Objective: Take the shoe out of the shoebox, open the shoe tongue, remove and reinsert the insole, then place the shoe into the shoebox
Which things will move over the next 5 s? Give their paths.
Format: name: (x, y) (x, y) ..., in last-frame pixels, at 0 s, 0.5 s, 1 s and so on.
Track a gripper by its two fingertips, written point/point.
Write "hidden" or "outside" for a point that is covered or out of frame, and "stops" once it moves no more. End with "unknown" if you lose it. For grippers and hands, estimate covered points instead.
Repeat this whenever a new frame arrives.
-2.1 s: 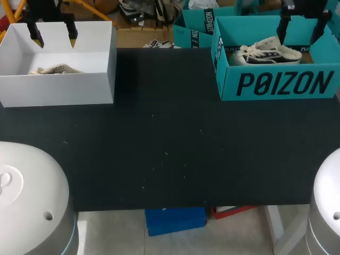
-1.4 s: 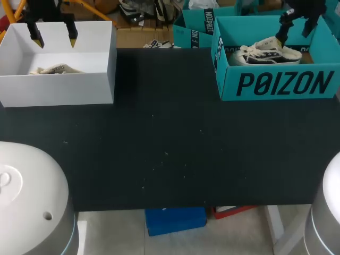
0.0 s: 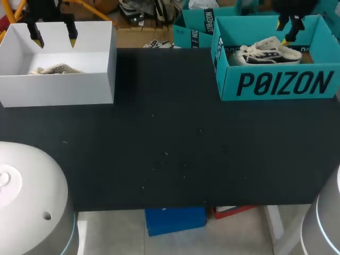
black and white canvas sneaker: (265, 55) (265, 55) (265, 55) (265, 55) (265, 55) (267, 50) (273, 36) (279, 23) (254, 23) (216, 50) (183, 90)
robot's right gripper: (283, 45)/(279, 32) (273, 49)/(271, 41) (272, 59)/(270, 51) (271, 65)/(269, 58) (269, 71)/(267, 65) (270, 62)/(270, 62) (279, 47)/(279, 47) (288, 30)/(288, 30) (259, 30)/(259, 29) (206, 63)/(206, 62) (173, 109)/(173, 108)

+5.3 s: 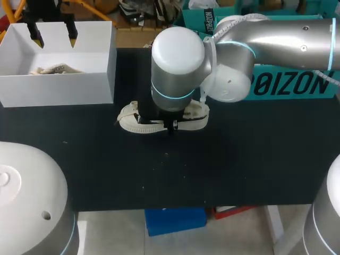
black and white canvas sneaker: (163, 114) (160, 126) stops
robot's right gripper: (166, 125)/(166, 124) (163, 137)/(163, 137) (162, 136)/(162, 120) (165, 117)/(164, 91) (190, 116)/(185, 90) (209, 117)/(202, 92) (210, 118)/(203, 92) (209, 118)/(204, 92) (208, 126)/(204, 103) (201, 130)/(199, 108) (196, 134)/(195, 114)

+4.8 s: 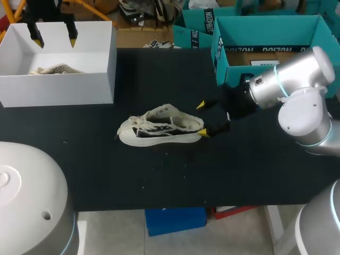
robot's left gripper: (44, 46)/(71, 46) (44, 46)/(71, 46) (44, 46)/(71, 46) (44, 46)/(71, 46) (44, 46)/(71, 46) (44, 46)/(71, 46) (65, 52)/(94, 54) (101, 63)/(130, 66) (101, 60)/(130, 62) (116, 80)/(144, 85) (139, 93)/(166, 102)
robot's right gripper: (198, 133)/(197, 112) (192, 135)/(192, 115) (188, 137)/(187, 118) (185, 140)/(185, 121) (184, 143)/(184, 124) stops

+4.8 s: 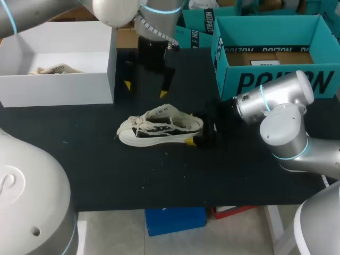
robot's left gripper: (131, 87)/(158, 95) (147, 101)/(173, 110) (152, 114)/(175, 125) (151, 116)/(169, 126) (159, 121)/(160, 122) (161, 114)/(161, 114) (150, 108)/(150, 108) (135, 111)/(136, 111) (130, 118)/(131, 118) (126, 122)/(131, 123) (122, 108)/(145, 119)

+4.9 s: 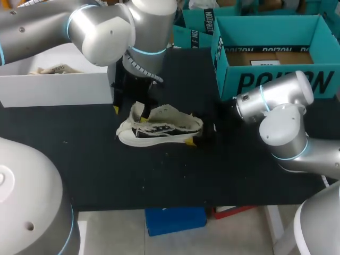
robot's left gripper: (122, 113)/(142, 121) (135, 97)/(145, 105) (152, 100)/(152, 100) (153, 99)/(153, 99) (152, 113)/(152, 113) (155, 114)/(155, 114) (166, 112)/(166, 112) (170, 118)/(170, 118) (168, 128)/(168, 128) (168, 135)/(168, 135) (169, 138)/(169, 138)

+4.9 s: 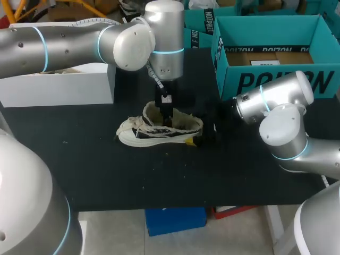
robot's left gripper: (169, 138)/(169, 138) (169, 138)/(169, 139) (168, 136)/(168, 140) (167, 138)/(167, 143) (165, 136)/(165, 140) (166, 130)/(167, 133) (167, 132)/(167, 132) (169, 134)/(169, 135) (169, 131)/(169, 132) (169, 129)/(169, 129) (167, 128)/(167, 129)

